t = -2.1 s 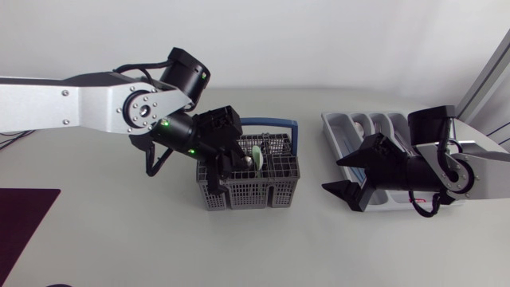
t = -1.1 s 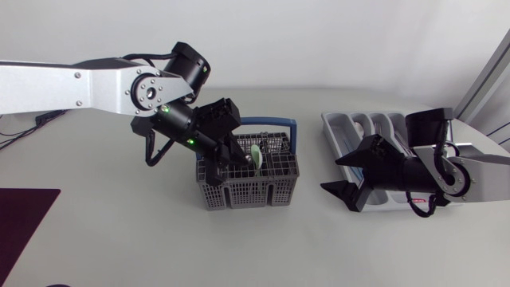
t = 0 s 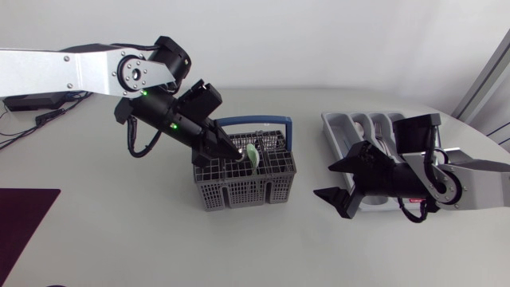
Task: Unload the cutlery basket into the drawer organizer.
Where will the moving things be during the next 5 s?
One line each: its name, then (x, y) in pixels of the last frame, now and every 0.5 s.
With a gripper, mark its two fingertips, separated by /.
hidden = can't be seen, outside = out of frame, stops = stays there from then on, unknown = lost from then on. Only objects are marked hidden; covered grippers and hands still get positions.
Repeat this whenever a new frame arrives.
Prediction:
metal teaspoon: (241, 162) (243, 159) (243, 158) (243, 156) (243, 150) (253, 155) (263, 159) (275, 173) (281, 179) (283, 185) (287, 187)
robot's left gripper: (240, 162)/(241, 167) (244, 156)/(246, 159) (244, 154)/(246, 156) (245, 152)/(246, 154) (242, 143)/(243, 146) (245, 140)/(247, 144) (264, 159)/(265, 163) (277, 175)/(278, 180) (283, 180)/(284, 185) (285, 183)/(286, 189) (284, 180)/(286, 190)
robot's right gripper: (313, 194)/(329, 170) (312, 197)/(329, 172) (311, 197)/(328, 172) (312, 192)/(329, 166) (307, 189)/(324, 159) (295, 196)/(310, 161) (287, 195)/(296, 156) (274, 207)/(277, 171) (275, 200)/(275, 182) (275, 199)/(275, 194) (273, 204)/(273, 203)

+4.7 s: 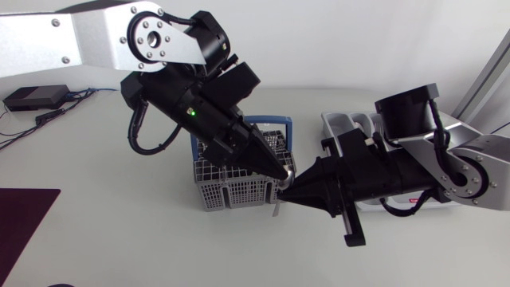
metal teaspoon: (284, 187) (289, 188) (336, 173) (386, 177) (401, 181) (408, 186) (414, 200) hidden (414, 200) (414, 200) hidden
robot's left gripper: (285, 184)/(286, 190) (282, 171)/(285, 186) (242, 134)/(253, 158) (234, 158)/(249, 185) (228, 159)/(244, 185) (225, 161)/(241, 187) (225, 161)/(241, 188) (221, 166)/(236, 193) (232, 163)/(250, 188) (224, 157)/(250, 170) (221, 155)/(249, 166)
robot's right gripper: (275, 199)/(275, 196) (276, 203)/(276, 203) (332, 173)/(332, 173) (388, 184)/(388, 184) (412, 188)/(412, 188) (413, 189)/(413, 188) (415, 191)/(421, 173) (376, 182)/(389, 152) (342, 183)/(358, 153) (339, 187)/(354, 158) (340, 190)/(356, 161)

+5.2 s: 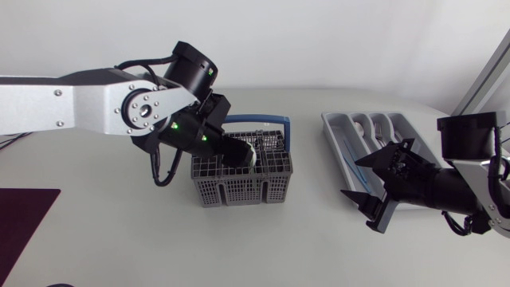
metal teaspoon: (259, 146) (259, 146) (259, 146) (259, 146) (259, 146) (259, 146) (259, 146) (258, 146) (256, 144) (247, 142) (237, 140)
robot's left gripper: (222, 157)/(250, 168) (221, 153)/(250, 164) (223, 147)/(254, 159) (221, 152)/(249, 161) (220, 153)/(242, 158) (227, 153)/(247, 158) (234, 151)/(248, 155) (239, 152)/(247, 154) (244, 153)/(248, 154) (241, 151)/(245, 151) (241, 146)/(245, 146)
robot's right gripper: (340, 194)/(355, 165) (327, 197)/(341, 168) (323, 198)/(338, 169) (323, 202)/(337, 173) (323, 203)/(337, 175) stops

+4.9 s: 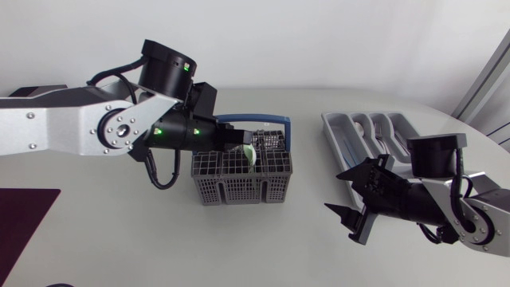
metal teaspoon: (240, 141) (226, 136) (238, 144) (259, 167) (280, 190) (285, 197) (289, 196) (288, 199) (296, 200) (340, 190) (389, 190)
robot's left gripper: (241, 147)/(245, 147) (238, 129)/(242, 129) (246, 139)/(250, 140) (263, 166)/(265, 169) (280, 203)/(281, 208) (286, 204)/(287, 209) (290, 203)/(291, 208) (289, 205)/(290, 210) (289, 171)/(296, 188) (251, 135)/(268, 146) (240, 146)/(260, 155)
robot's right gripper: (324, 207)/(337, 178) (324, 202)/(338, 173) (324, 197)/(339, 165) (324, 202)/(336, 165) (304, 207)/(308, 171) (290, 217)/(290, 193) (285, 218)/(285, 203) (284, 211)/(284, 207) (284, 212)/(284, 212) (327, 199)/(327, 199) (391, 195)/(391, 195)

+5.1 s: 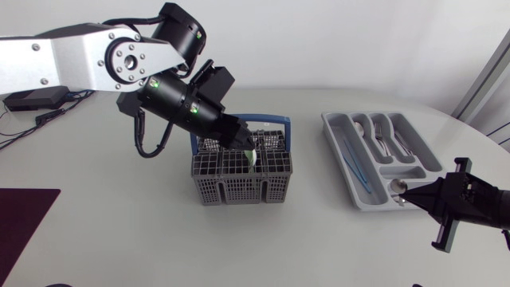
metal teaspoon: (399, 191) (418, 180) (409, 191) (406, 195) (406, 195) hidden hidden hidden (406, 195) hidden hidden
white plastic spoon: (253, 162) (253, 162) (253, 162) (253, 162) (253, 162) (253, 162) (253, 162) (254, 161) (255, 161) (254, 155) (252, 146)
robot's left gripper: (239, 148)/(259, 157) (238, 150)/(258, 159) (239, 154)/(259, 163) (240, 156)/(261, 165) (241, 149)/(265, 160) (241, 149)/(266, 159) (246, 156)/(268, 165) (250, 159)/(265, 166) (254, 159)/(262, 162) (256, 155)/(262, 157) (254, 137)/(260, 139)
robot's right gripper: (398, 196)/(398, 196) (422, 186)/(422, 186) (411, 194)/(411, 193) (408, 200)/(415, 176) (394, 195)/(410, 168) (369, 192)/(387, 166) (354, 192)/(371, 166) (349, 195)/(366, 168) (342, 197)/(358, 168) (332, 197)/(348, 167) (316, 194)/(332, 163)

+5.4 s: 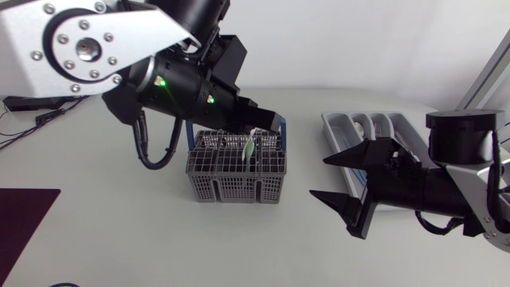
white plastic spoon: (250, 139) (273, 153) (280, 182) (283, 204) (285, 210) (288, 216) (325, 207) (372, 195) (405, 191) (413, 196) (413, 196)
robot's left gripper: (253, 131)/(259, 133) (276, 153)/(281, 157) (279, 186)/(282, 192) (280, 209)/(281, 216) (285, 213)/(285, 220) (283, 209)/(285, 223) (265, 153)/(275, 176) (244, 137)/(262, 154) (226, 149)/(246, 164) (217, 155)/(237, 169) (211, 154)/(231, 168)
robot's right gripper: (308, 194)/(324, 162) (300, 194)/(312, 158) (289, 214)/(294, 173) (286, 231)/(284, 201) (284, 232)/(283, 220) (283, 227)/(283, 226) (306, 213)/(306, 213) (375, 195)/(375, 195) (410, 191)/(410, 191) (415, 197)/(415, 197) (408, 198)/(411, 186)

